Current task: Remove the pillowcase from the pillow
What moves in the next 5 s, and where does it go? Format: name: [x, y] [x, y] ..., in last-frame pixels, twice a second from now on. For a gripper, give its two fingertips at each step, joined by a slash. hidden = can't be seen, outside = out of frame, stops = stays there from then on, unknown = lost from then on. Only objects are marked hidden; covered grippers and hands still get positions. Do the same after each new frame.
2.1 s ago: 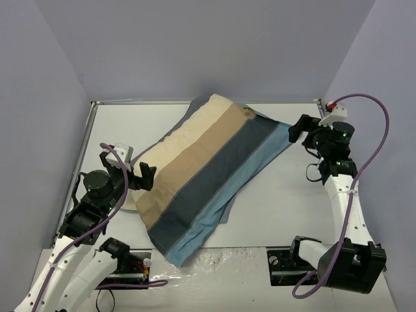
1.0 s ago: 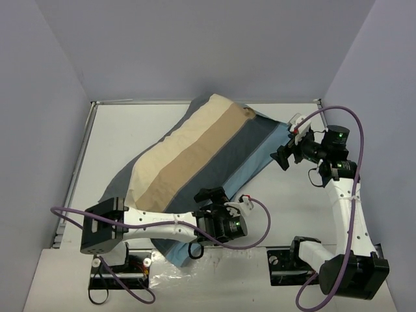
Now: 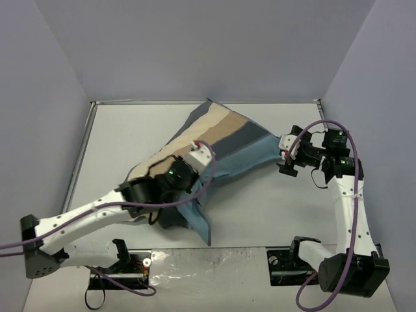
cream pillow with yellow edge: [198, 165] [195, 165] [194, 170] [205, 173] [222, 159] [218, 158] [220, 165] [220, 165] [220, 165] [220, 164] [214, 164]
blue striped pillowcase: [200, 166] [196, 170] [194, 173] [206, 174] [223, 158] [219, 159] [221, 166] [221, 166] [222, 166] [223, 166] [216, 166]
robot's left gripper: [193, 169]/[194, 170] [179, 166]/[180, 167] [178, 167]/[179, 168] [193, 148]/[194, 149] [192, 121]/[193, 121] [180, 119]/[181, 119] [144, 86]/[168, 84] [153, 176]/[174, 171] [167, 185]/[182, 178] [173, 172]/[175, 171] [165, 176]/[166, 176]
robot's right gripper: [276, 163]/[284, 137] [253, 165]/[256, 140] [252, 137]/[253, 135] [277, 102]/[278, 100] [288, 73]/[289, 72] [258, 106]/[260, 105] [254, 93]/[275, 81] [240, 164]/[238, 140] [229, 174]/[225, 151] [225, 166]/[224, 162] [236, 157]/[236, 155]

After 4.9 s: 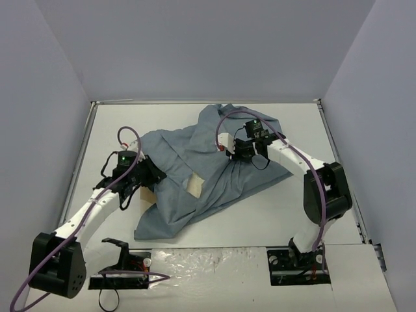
cream pillow with yellow edge: [212, 165] [224, 161] [224, 161] [224, 161] [225, 162] [228, 162] [228, 162] [228, 162] [228, 162] [229, 161] [242, 148]
blue striped pillowcase: [213, 167] [227, 163] [226, 162] [226, 162] [227, 163] [230, 164] [232, 164] [232, 164] [231, 164] [231, 163] [240, 150]
robot's left gripper: [163, 175]/[165, 175] [169, 171]/[172, 169] [168, 143]/[183, 141] [187, 165]/[205, 172] [191, 173]/[192, 173] [156, 182]/[157, 182] [166, 184]/[166, 184] [164, 182]/[165, 182] [163, 183]/[164, 183] [162, 184]/[163, 183] [170, 191]/[171, 191]
robot's right gripper: [232, 159]/[232, 158] [261, 152]/[262, 151] [247, 161]/[247, 160] [246, 161]/[246, 160] [248, 160]/[248, 159] [259, 157]/[259, 156] [202, 156]/[205, 141] [172, 183]/[186, 169] [171, 185]/[188, 170] [184, 176]/[185, 175] [197, 150]/[199, 149]

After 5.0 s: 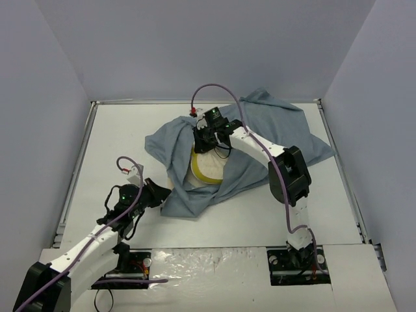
cream pillow with yellow edge: [242, 148] [248, 146] [242, 157] [246, 153] [246, 154] [242, 150] [237, 151] [231, 150] [222, 152] [218, 153] [217, 153]
blue striped pillowcase: [239, 151] [244, 148] [237, 160] [241, 157] [242, 157] [240, 151] [235, 150] [232, 148] [229, 147] stops
robot's left gripper: [169, 190]/[170, 190] [168, 188]/[171, 187] [173, 167]/[190, 165] [163, 170]/[181, 169] [178, 181]/[181, 180] [153, 163]/[154, 162] [165, 157]/[166, 157] [137, 145]/[153, 133] [159, 187]/[169, 171] [169, 177]/[175, 159] [176, 166]/[179, 160]
robot's right gripper: [196, 152]/[198, 151] [201, 151]/[202, 150] [202, 175]/[202, 173] [209, 168]/[209, 167] [210, 170]/[211, 168] [228, 171]/[228, 169] [216, 179]/[216, 177] [205, 176]/[204, 174] [187, 175]/[187, 173] stops

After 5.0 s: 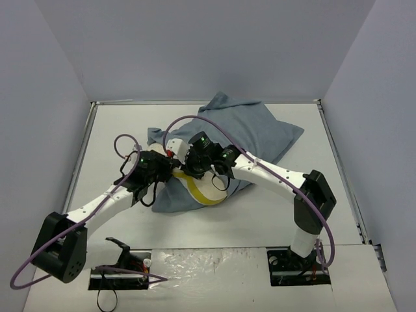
cream pillow with yellow edge: [218, 153] [200, 156] [194, 159] [194, 159] [173, 152] [176, 150] [176, 150] [177, 147] [175, 149] [195, 146] [199, 155]
blue striped pillowcase: [228, 147] [211, 150] [205, 153] [205, 152] [192, 150] [195, 145] [193, 145] [192, 143] [204, 145] [220, 140] [231, 150]
robot's left gripper: [176, 166]/[179, 160] [159, 164]/[160, 163] [151, 170]/[153, 169] [148, 169]/[150, 168] [113, 152]/[115, 150] [120, 152]/[122, 151] [122, 154]/[123, 152] [123, 151]/[124, 149] [116, 141]/[117, 139] [132, 145]/[134, 144] [146, 151]/[149, 153]
robot's right gripper: [185, 174]/[186, 171] [236, 130]/[252, 117] [249, 139]/[264, 134] [260, 134]/[261, 134] [331, 128]/[333, 128] [264, 151]/[277, 138] [245, 158]/[248, 138] [251, 148]/[251, 146] [299, 152]/[300, 151] [304, 164]/[316, 152] [251, 116]/[264, 110]

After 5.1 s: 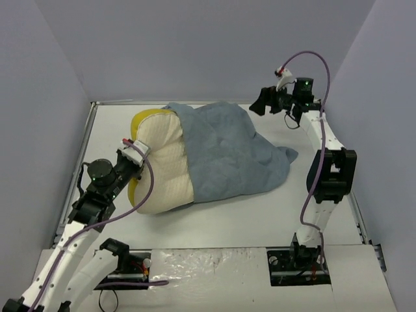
cream pillow with yellow edge: [199, 158] [200, 163] [200, 161] [186, 147] [178, 144] [155, 147] [149, 147] [122, 133] [125, 144] [141, 155] [143, 159]
blue striped pillowcase: [233, 153] [237, 158] [239, 157] [240, 149] [248, 147] [252, 147] [259, 146] [267, 147] [262, 148] [266, 145] [268, 142]
robot's left gripper: [147, 150]/[149, 151] [150, 150]/[152, 152] [147, 150]/[150, 152] [125, 136]/[127, 137] [118, 131]/[120, 131] [100, 140]/[102, 139] [84, 140]/[87, 139] [63, 123]/[65, 122] [69, 133]/[71, 132] [89, 161]/[91, 159] [94, 170]/[95, 168]
robot's right gripper: [249, 109]/[263, 104] [227, 123]/[236, 126] [236, 121]/[237, 121] [287, 102]/[288, 102] [311, 118]/[312, 118] [311, 123]/[312, 123] [323, 119]/[324, 119] [344, 115]/[346, 115] [272, 131]/[278, 126] [236, 154]/[243, 133] [238, 141]/[239, 139]

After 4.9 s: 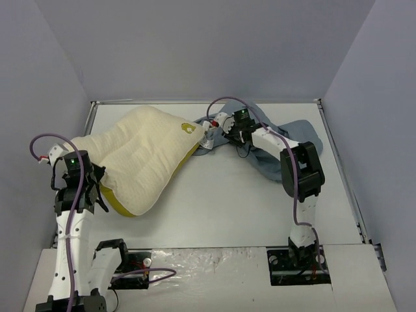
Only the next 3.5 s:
cream pillow with yellow edge: [142, 159] [147, 160] [154, 160] [161, 155] [167, 151] stops
blue striped pillowcase: [266, 142] [276, 139] [288, 127] [282, 132] [271, 140] stops
robot's left gripper: [93, 169]/[95, 167] [97, 176]/[98, 174] [101, 176]/[102, 174] [124, 166]/[128, 162] [97, 155]/[113, 138] [113, 141]/[132, 134] [140, 151]/[160, 158] [136, 155]/[158, 162]
robot's right gripper: [236, 142]/[239, 138] [279, 112]/[280, 111] [296, 80]/[297, 80] [268, 94]/[269, 94] [259, 121]/[271, 112] [283, 126]/[307, 115] [288, 137]/[314, 132] [296, 137]/[323, 136]

